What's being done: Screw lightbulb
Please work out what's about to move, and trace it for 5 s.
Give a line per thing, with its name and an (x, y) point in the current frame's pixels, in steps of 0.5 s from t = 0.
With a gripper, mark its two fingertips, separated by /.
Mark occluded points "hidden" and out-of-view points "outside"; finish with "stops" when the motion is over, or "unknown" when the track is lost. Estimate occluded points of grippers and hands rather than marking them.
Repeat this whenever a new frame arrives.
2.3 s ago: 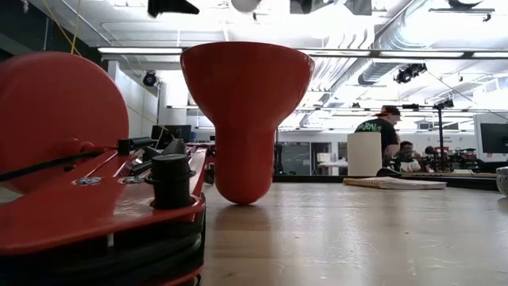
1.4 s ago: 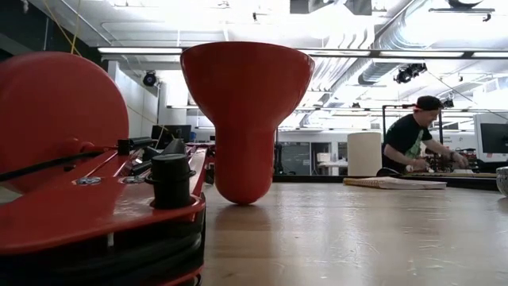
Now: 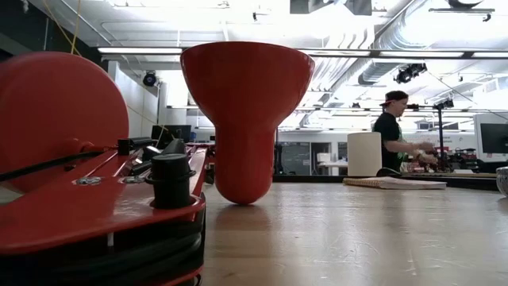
white light bulb: hidden hidden hidden (234, 0) (218, 1) (234, 9) (259, 36) (246, 67) (242, 79) stops
robot's left gripper: outside outside outside outside outside outside (266, 45)/(259, 27) (254, 71)/(247, 57) (251, 75)/(245, 64) stops
robot's right gripper: outside outside outside outside outside/(300, 10) outside outside outside outside (277, 23)/(277, 23) (256, 44)/(256, 44)

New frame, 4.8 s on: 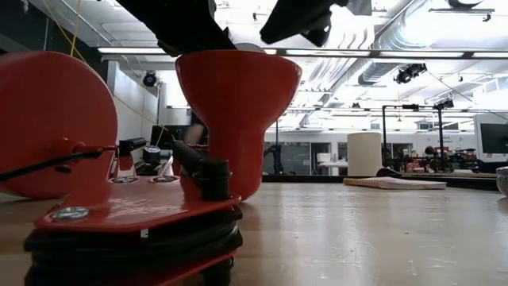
red desk lamp: (144, 163) (142, 163) (138, 163) (136, 163) (136, 163) (138, 163) (149, 163) (153, 163) stops
robot's left gripper: (251, 75)/(244, 65) (252, 75)/(244, 63) (255, 48)/(242, 28) (194, 30)/(177, 12) (177, 80)/(158, 68) (197, 87)/(179, 76) (200, 84)/(183, 73) (202, 86)/(187, 75) (197, 89)/(182, 81) (165, 43)/(150, 27) outside
robot's right gripper: (263, 41)/(263, 41) (258, 47)/(258, 47) (251, 44)/(251, 44) (248, 36)/(248, 36) (284, 26)/(284, 26) (272, 54)/(272, 54) (255, 55)/(255, 55) (261, 57)/(261, 57) (276, 54)/(276, 54) (290, 63)/(290, 63) (260, 51)/(260, 51)

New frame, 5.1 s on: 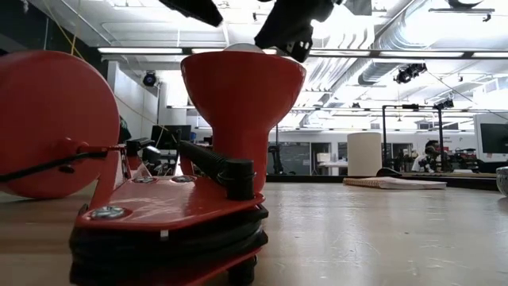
red desk lamp: (156, 163) (156, 163) (156, 163) (156, 163) (158, 162) (162, 160) (163, 160) (163, 157) (165, 154) stops
robot's left gripper: (219, 6)/(219, 6) (227, 12)/(227, 12) (234, 23)/(234, 23) (231, 23)/(231, 23) (235, 49)/(235, 49) (237, 60)/(237, 60) (232, 66)/(232, 66) (235, 66)/(235, 66) (232, 54)/(232, 54) outside (244, 46)/(244, 46)
robot's right gripper: (257, 45)/(257, 45) (250, 62)/(250, 62) (241, 62)/(241, 62) (242, 65)/(242, 65) (246, 69)/(246, 69) (254, 68)/(254, 68) (257, 64)/(257, 64) (265, 59)/(265, 59) (275, 36)/(275, 36) (262, 59)/(262, 59) (257, 68)/(257, 68)

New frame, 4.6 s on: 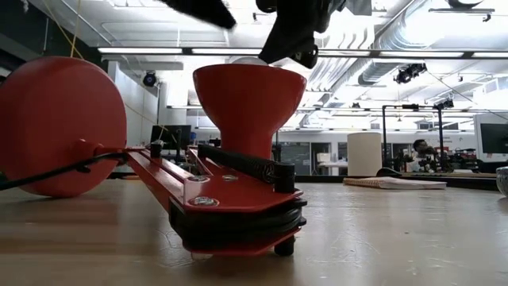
red desk lamp: (167, 152) (167, 152) (169, 150) (180, 152) (187, 149) (181, 146) stops
white light bulb: (248, 87) (248, 87) (247, 92) (252, 95) (250, 96) (242, 96) stops
robot's left gripper: (233, 14)/(233, 14) (245, 49)/(245, 49) (237, 73)/(237, 73) (236, 78)/(236, 78) (236, 81)/(236, 81) (222, 52)/(222, 52) (213, 38)/(213, 38) stops
robot's right gripper: (261, 62)/(261, 62) (250, 77)/(250, 77) (250, 81)/(250, 81) (259, 81)/(259, 81) (271, 61)/(271, 61) (274, 41)/(274, 41) (261, 58)/(261, 58) (254, 54)/(254, 54) stops

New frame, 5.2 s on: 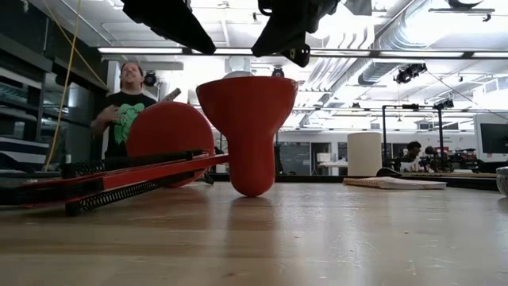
red desk lamp: (181, 146) (181, 146) (182, 146) (183, 147) (184, 147) (184, 147) (186, 148) (188, 148) (202, 149) (219, 149) (222, 149)
white light bulb: (242, 96) (242, 96) (244, 96) (246, 97) (248, 97) (248, 97) (250, 98) (253, 99) (258, 102) (265, 105) (266, 106)
robot's left gripper: (214, 38)/(214, 38) (207, 40)/(207, 40) (217, 63)/(217, 63) (227, 67)/(227, 67) (229, 61)/(229, 61) (234, 61)/(234, 61) (234, 73)/(234, 73) (241, 87)/(241, 87) (240, 91)/(240, 91) (238, 92)/(238, 92) (225, 75)/(225, 75)
robot's right gripper: (254, 54)/(254, 54) (253, 52)/(253, 52) (244, 71)/(244, 71) (244, 78)/(244, 78) (248, 83)/(248, 83) (255, 83)/(255, 83) (254, 89)/(254, 89) (257, 91)/(257, 91) (265, 89)/(265, 89) (264, 74)/(264, 74) (281, 65)/(281, 65)

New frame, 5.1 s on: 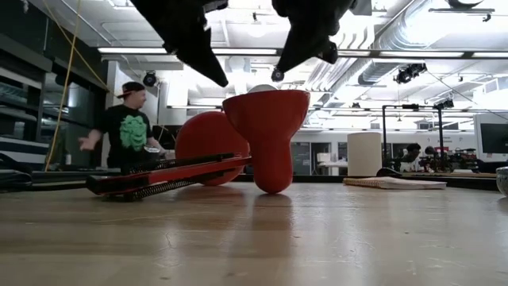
red desk lamp: (222, 149) (222, 149) (222, 149) (222, 149) (223, 149) (228, 149) (233, 147) stops
robot's left gripper: (227, 72)/(227, 72) (241, 48)/(241, 48) (249, 69)/(249, 69) (259, 83)/(259, 83) (253, 95)/(253, 95) (251, 101)/(251, 101) (244, 99)/(244, 99) (213, 86)/(213, 86) (207, 58)/(207, 58) (184, 37)/(184, 37) (177, 33)/(177, 31)
robot's right gripper: (280, 70)/(280, 70) (264, 68)/(264, 68) (269, 86)/(269, 86) (267, 94)/(267, 94) (266, 102)/(266, 102) (278, 98)/(278, 98) (285, 82)/(285, 82) (310, 64)/(310, 64) (332, 53)/(332, 53) (340, 52)/(340, 52) (339, 59)/(339, 59)

